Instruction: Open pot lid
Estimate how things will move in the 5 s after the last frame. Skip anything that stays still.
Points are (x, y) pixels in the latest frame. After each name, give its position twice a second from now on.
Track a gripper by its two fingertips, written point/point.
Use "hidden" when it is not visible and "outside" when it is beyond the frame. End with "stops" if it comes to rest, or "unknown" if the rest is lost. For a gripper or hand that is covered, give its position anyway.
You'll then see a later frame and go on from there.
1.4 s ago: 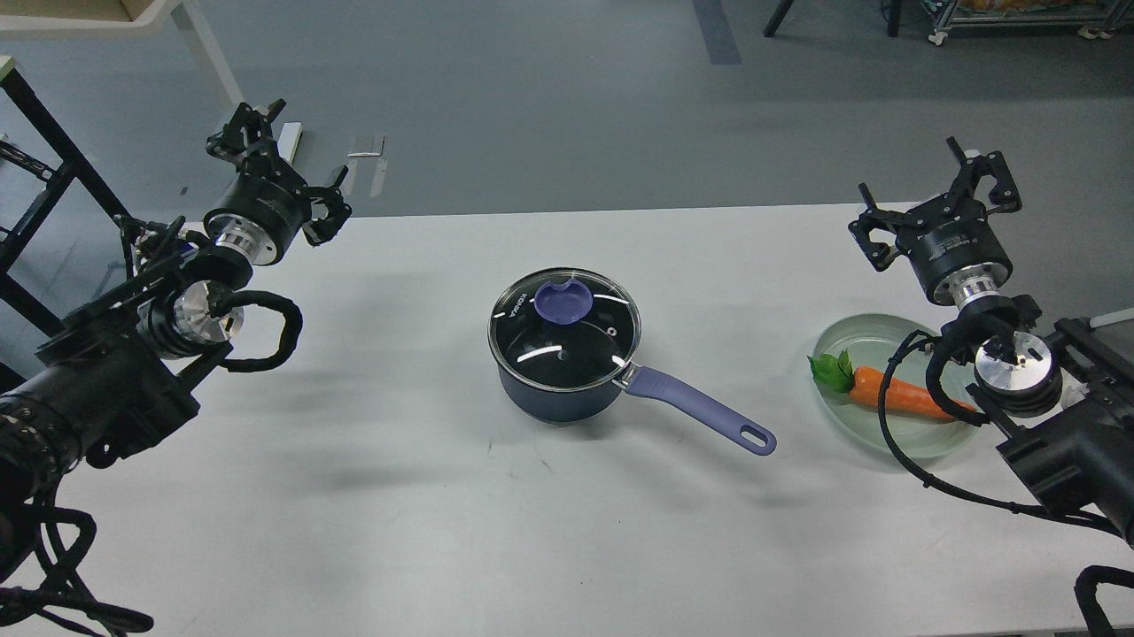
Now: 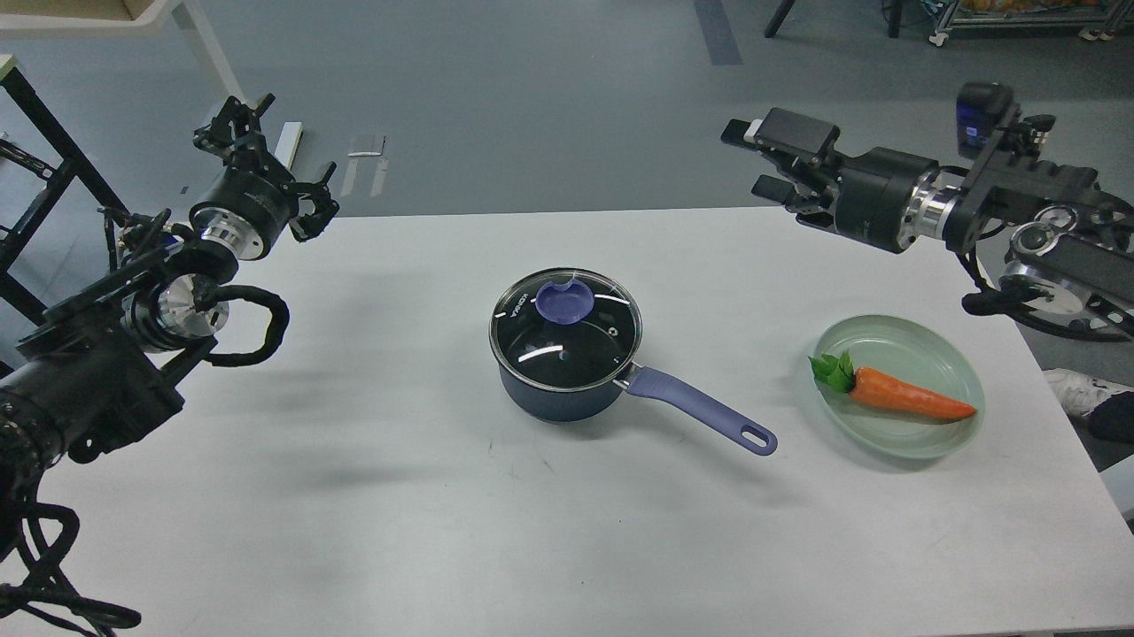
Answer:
robot's left gripper: (265, 99)/(323, 160) (271, 97)/(328, 160) (259, 91)/(318, 153) (244, 88)/(304, 150) (244, 85)/(304, 148) (264, 49)/(318, 118) outside/(444, 30) (589, 253)/(544, 207) (585, 315)/(552, 257) (584, 316)/(558, 269) (580, 324)/(553, 276)
robot's right gripper: (712, 149)/(745, 193) (668, 342)/(720, 315) (690, 415)/(723, 382) (686, 423)/(719, 389) (691, 426)/(710, 407) (693, 423)/(708, 409) (692, 422)/(706, 407) (691, 408)/(706, 394) (687, 415)/(701, 401) stops

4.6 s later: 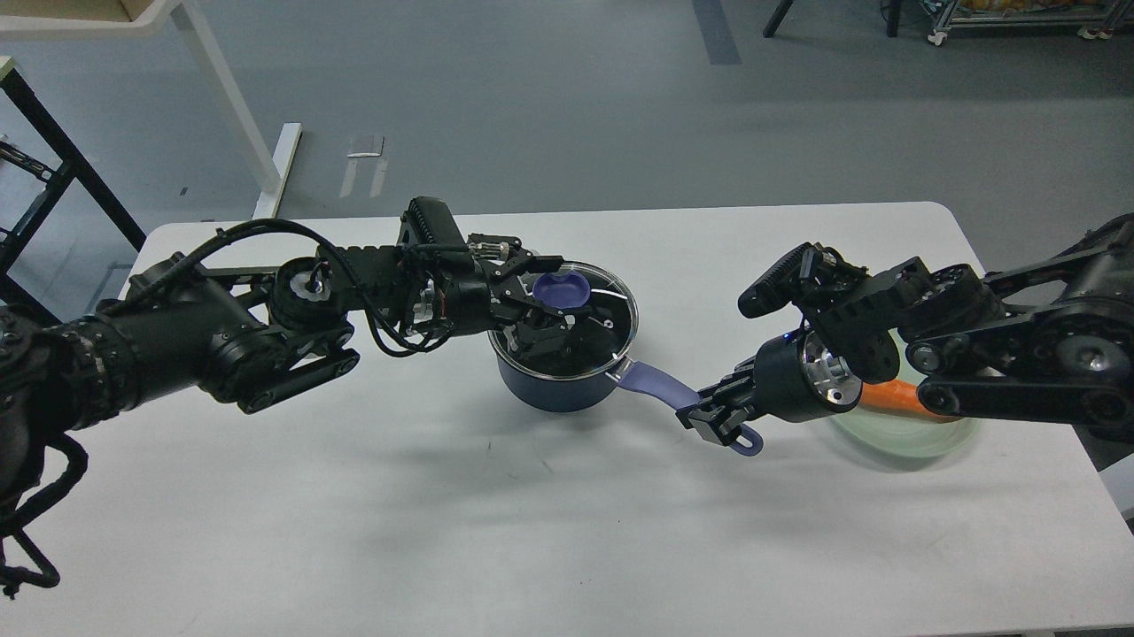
glass lid with blue knob: (563, 320) (562, 320) (560, 324) (562, 319) (388, 242) (314, 299) (305, 331) (301, 359) stops
robot's left gripper: (583, 318)/(556, 271) (580, 324)/(552, 276) (578, 320)/(552, 278) (579, 307)/(565, 285) (376, 228)/(356, 211) (302, 339)/(281, 324) (303, 340)/(280, 324) (311, 344)/(270, 315) (285, 221)/(227, 223) (301, 101)/(288, 157) (305, 72)/(339, 138)
robot's right gripper: (683, 417)/(698, 403) (683, 419)/(697, 404) (681, 421)/(695, 406) (682, 421)/(696, 407) (684, 420)/(699, 405) (685, 423)/(699, 408) (687, 424)/(702, 409) (672, 429)/(708, 395) (660, 313)/(717, 291) (805, 63)/(815, 132) (861, 53)/(807, 127)

